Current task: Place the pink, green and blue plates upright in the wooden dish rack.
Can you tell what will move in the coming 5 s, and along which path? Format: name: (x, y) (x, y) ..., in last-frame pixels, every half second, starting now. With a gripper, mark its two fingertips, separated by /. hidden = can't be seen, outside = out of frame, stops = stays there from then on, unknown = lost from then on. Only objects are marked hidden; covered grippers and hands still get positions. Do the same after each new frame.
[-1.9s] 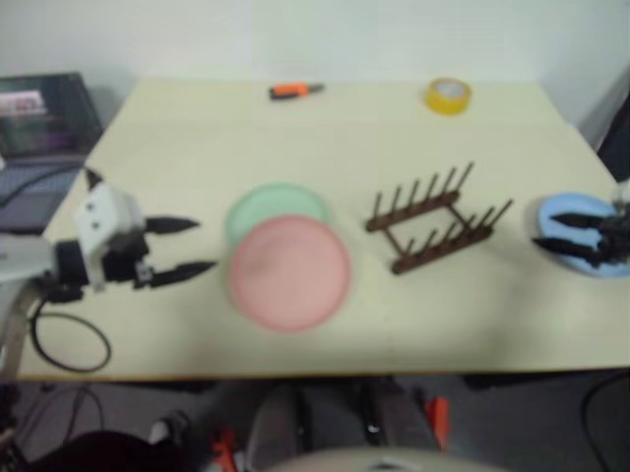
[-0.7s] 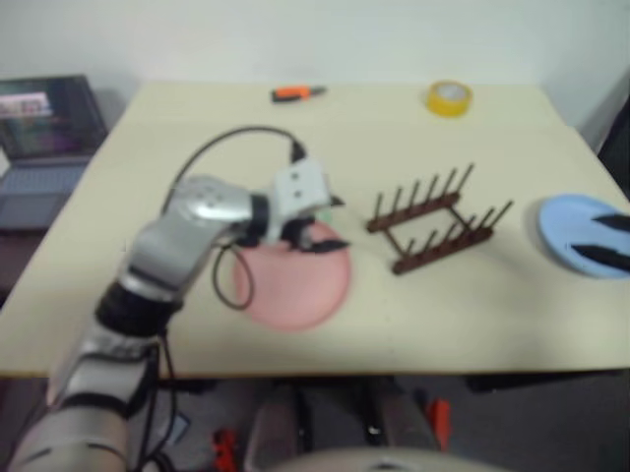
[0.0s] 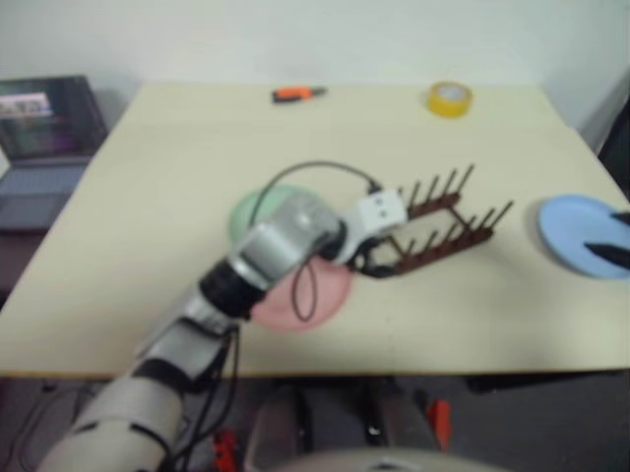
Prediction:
wooden dish rack: (435, 223) (435, 223) (435, 223) (435, 223) (435, 223) (435, 223) (435, 223) (435, 223) (435, 223) (441, 222) (450, 234)
left gripper: (401, 271)/(394, 234) (398, 277)/(393, 242) (395, 276)/(389, 241) (392, 275)/(386, 241) (397, 268)/(388, 234) (400, 269)/(389, 236) (403, 270)/(391, 237) (404, 271)/(392, 239) (404, 270)/(392, 241) (402, 260)/(396, 247) (402, 261)/(399, 252)
right gripper: (583, 245)/(609, 215) (573, 252)/(598, 222) (568, 247)/(593, 217) (562, 242)/(588, 212) (557, 240)/(582, 212) (548, 244)/(573, 217) (540, 248)/(565, 222) (534, 254)/(558, 227) (530, 259)/(554, 232) (534, 259)/(559, 232) (536, 259)/(563, 233)

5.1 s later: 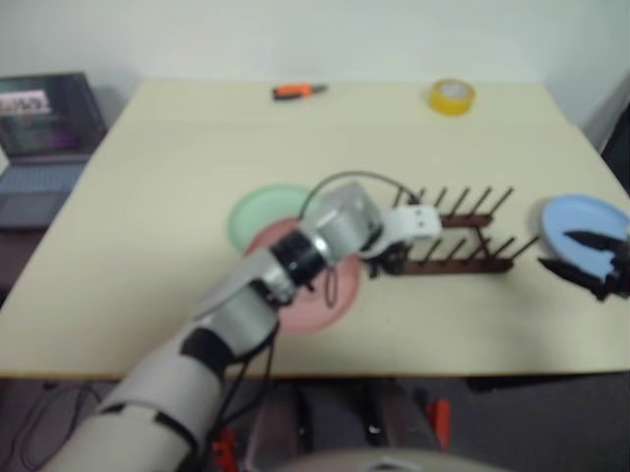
wooden dish rack: (452, 237) (449, 230) (444, 218) (449, 216) stops
left gripper: (403, 262)/(400, 253) (401, 255)/(398, 246) (396, 243)/(394, 235) (399, 243)/(396, 230) (394, 250)/(394, 216) (389, 216)/(387, 181) (407, 239)/(405, 226) (405, 262)/(404, 255) (402, 263)/(401, 256) (404, 259)/(403, 252) (403, 250)/(402, 244)
right gripper: (537, 259)/(563, 233) (538, 259)/(564, 232) (538, 259)/(564, 232) (538, 259)/(564, 232) (537, 259)/(563, 232) (532, 262)/(556, 237) (533, 258)/(541, 249) (522, 258)/(525, 256) (509, 259)/(512, 257) (497, 250)/(500, 248) (488, 245)/(491, 243)

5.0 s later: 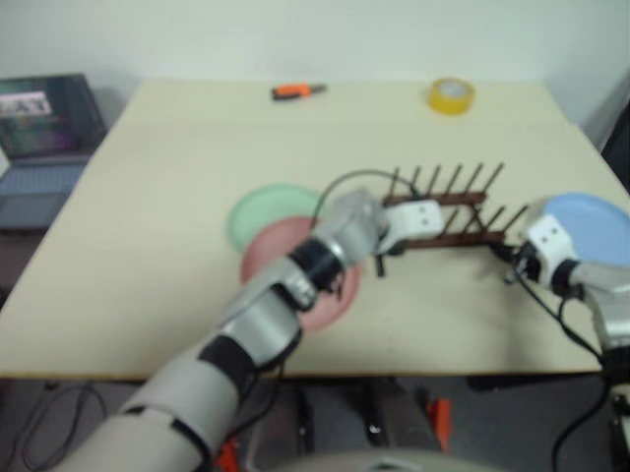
wooden dish rack: (446, 212) (443, 203) stops
pink plate: (300, 274) (300, 274) (300, 274) (300, 274) (300, 274) (300, 274) (300, 274) (300, 274) (300, 274) (301, 267) (303, 257)
left gripper: (403, 250)/(402, 244) (400, 239)/(399, 233) (398, 235)/(397, 229) (411, 202)/(408, 195) (412, 198)/(409, 184) (388, 222)/(378, 188) (342, 213)/(323, 175) (313, 227)/(296, 196) (285, 241)/(268, 216) (281, 225)/(271, 213) (281, 212)/(274, 203)
right gripper: (488, 245)/(491, 243) (492, 236)/(495, 234) (492, 231)/(495, 229) (554, 235)/(557, 233) (609, 232)/(618, 225) (596, 240)/(628, 215) (590, 237)/(624, 202) (563, 240)/(595, 202) (535, 243)/(565, 202) (523, 241)/(551, 196) (508, 238)/(534, 188)

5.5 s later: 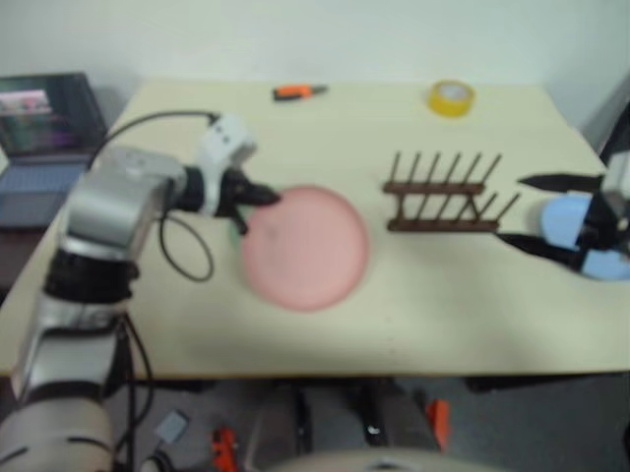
pink plate: (304, 248) (376, 150) (381, 122) (384, 133) (381, 140) (377, 147) (385, 143) (397, 128) (441, 57) (536, 36) (536, 80)
left gripper: (282, 199)/(276, 194) (329, 111)/(324, 106) (328, 96)/(324, 90) (332, 104)/(328, 99) (331, 112)/(327, 108) (333, 125)/(328, 119) (346, 128)/(324, 115) (349, 113)/(325, 90) (337, 89)/(303, 43) (338, 137)/(310, 93) (331, 182)/(308, 137)
right gripper: (492, 234)/(517, 181) (425, 236)/(441, 178) (371, 241)/(381, 182) (376, 227)/(380, 184) (374, 215)/(376, 193) (371, 206)/(371, 201) (378, 199)/(378, 193) (387, 183)/(389, 178) (422, 113)/(430, 105) (536, 28)/(542, 23) (551, 69)/(556, 64)

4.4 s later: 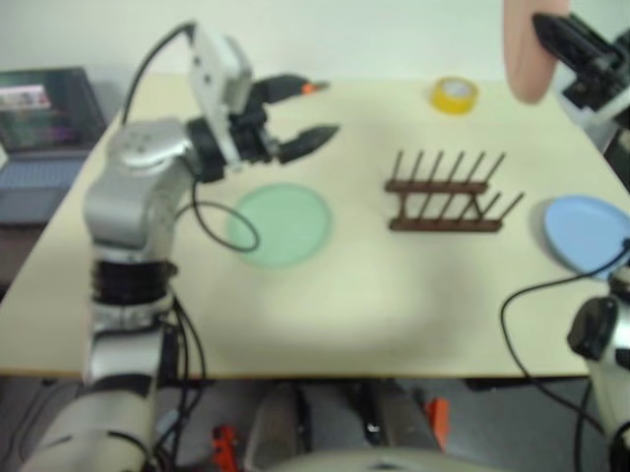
pink plate: (537, 27) (534, 76) (541, 97) (540, 110) (537, 122) (535, 133) (532, 137) (524, 149) (517, 163) (514, 168) (514, 168)
left gripper: (340, 127)/(311, 83) (331, 178)/(307, 134) (331, 197)/(309, 152) (331, 198)/(311, 154) (331, 200)/(309, 156) (329, 202)/(307, 158) (328, 203)/(305, 158) (325, 201)/(303, 158) (322, 196)/(298, 154) (303, 181)/(278, 143) (274, 180)/(245, 147)
right gripper: (533, 19)/(538, 14) (550, 65)/(555, 60) (556, 84)/(561, 79) (554, 98)/(559, 93) (552, 109)/(557, 104) (553, 120)/(558, 116) (549, 124)/(553, 120) (542, 123)/(548, 119) (552, 108)/(565, 108) (571, 92)/(591, 93) (500, 139)/(525, 114)

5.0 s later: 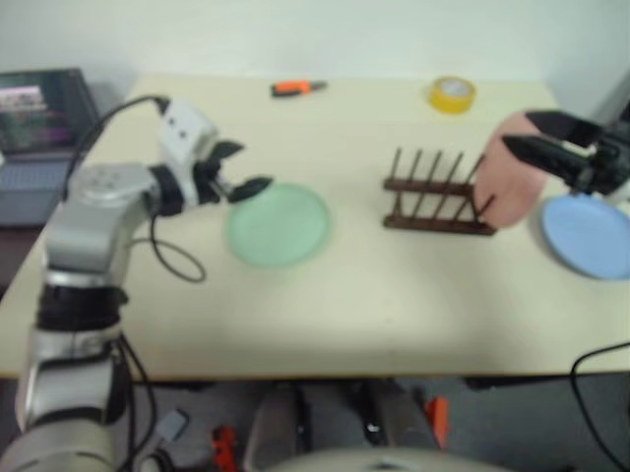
green plate: (279, 225) (279, 225) (279, 225) (279, 225) (281, 227) (287, 205) (308, 175) (313, 172) (314, 171) (333, 165) (339, 147)
left gripper: (274, 180)/(245, 147) (256, 192)/(227, 162) (255, 207)/(231, 195) (250, 218)/(232, 214) (246, 211)/(236, 212) (247, 179)/(242, 181) (267, 148)/(262, 150) (269, 145)/(264, 147) (272, 142)/(267, 144) (281, 147)/(257, 140) (270, 144)/(235, 120)
right gripper: (500, 139)/(525, 114) (445, 191)/(467, 155) (403, 220)/(417, 176) (385, 233)/(397, 186) (383, 236)/(395, 187) (362, 241)/(382, 191) (326, 244)/(338, 195) (329, 232)/(333, 211) (327, 230)/(329, 223) (326, 216)/(328, 211) (325, 194)/(329, 189)

